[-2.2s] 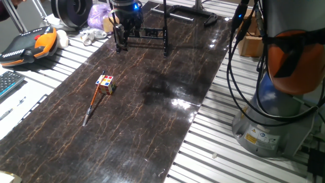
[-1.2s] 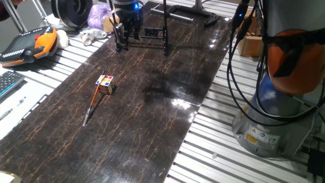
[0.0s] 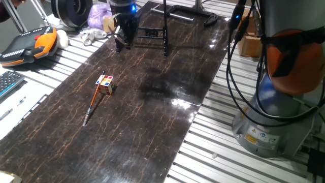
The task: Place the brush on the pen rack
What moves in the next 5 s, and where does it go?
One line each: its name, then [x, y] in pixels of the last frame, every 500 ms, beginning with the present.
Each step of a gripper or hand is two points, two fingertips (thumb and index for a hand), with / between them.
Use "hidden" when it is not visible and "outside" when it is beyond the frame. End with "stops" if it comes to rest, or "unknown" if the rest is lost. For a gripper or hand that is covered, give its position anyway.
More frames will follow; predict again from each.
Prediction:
human hand: [22, 3]/[25, 1] [22, 5]/[25, 2] [22, 8]/[24, 4] [22, 9]/[25, 6] [22, 11]/[24, 8] [21, 11]/[24, 8] [22, 10]/[25, 7] [24, 6]/[26, 3] [25, 2]/[28, 0] [25, 3]/[28, 0] [24, 4]/[27, 1]
gripper: [129, 47]/[129, 47] [125, 57]/[125, 57] [122, 63]/[122, 63] [118, 67]/[118, 67] [116, 69]/[116, 69] [115, 71]/[115, 71] [115, 72]/[115, 72] [115, 72]/[115, 72] [115, 72]/[115, 72] [109, 76]/[109, 76] [102, 81]/[102, 81]

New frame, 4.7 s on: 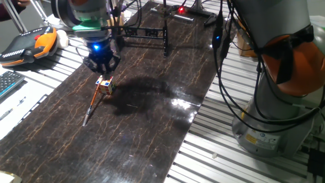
human hand: [25, 4]/[28, 1] [24, 5]/[27, 1] [23, 6]/[26, 3] [23, 8]/[25, 4] [23, 9]/[25, 5] [23, 10]/[26, 6] stops
gripper: [106, 78]/[106, 78] [101, 83]/[101, 83] [97, 88]/[97, 88] [93, 91]/[96, 91] [87, 93]/[99, 94] [88, 94]/[98, 96] [88, 96]/[98, 97] [89, 97]/[98, 99] [89, 98]/[98, 99] stops

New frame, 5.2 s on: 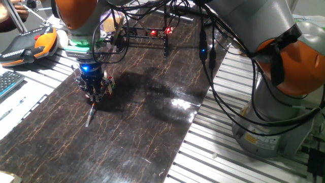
orange-handled brush: [95, 99] [95, 98] [95, 91] [98, 80] [101, 71] [106, 65] [108, 63] [108, 62] [109, 59] [112, 44] [116, 34]
human hand: [24, 12]/[27, 9] [24, 11]/[27, 8] [24, 7]/[26, 4] [23, 3]/[26, 1] outside outside outside [19, 4]/[21, 1] [19, 4]/[21, 2] outside outside
gripper: [92, 99]/[97, 100] [94, 98]/[95, 98] [95, 89]/[96, 89] [97, 78]/[98, 78] [100, 70]/[102, 70] [105, 63]/[106, 63] [107, 61]/[109, 61] [107, 61]/[109, 61] [107, 60]/[109, 60] [111, 44]/[112, 44] [118, 33]/[119, 33]

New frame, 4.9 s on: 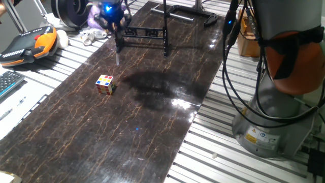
orange-handled brush: [115, 35] [120, 29] [121, 27] [122, 27] [122, 27] [121, 26] [118, 23] [117, 21] [118, 20] stops
gripper: [115, 37]/[116, 37] [120, 30]/[122, 30] [121, 28]/[123, 28] [121, 28]/[123, 28] [121, 28]/[123, 28] [121, 28]/[123, 28] [118, 25]/[120, 25] [115, 23]/[116, 23] [116, 22]/[117, 22] stops

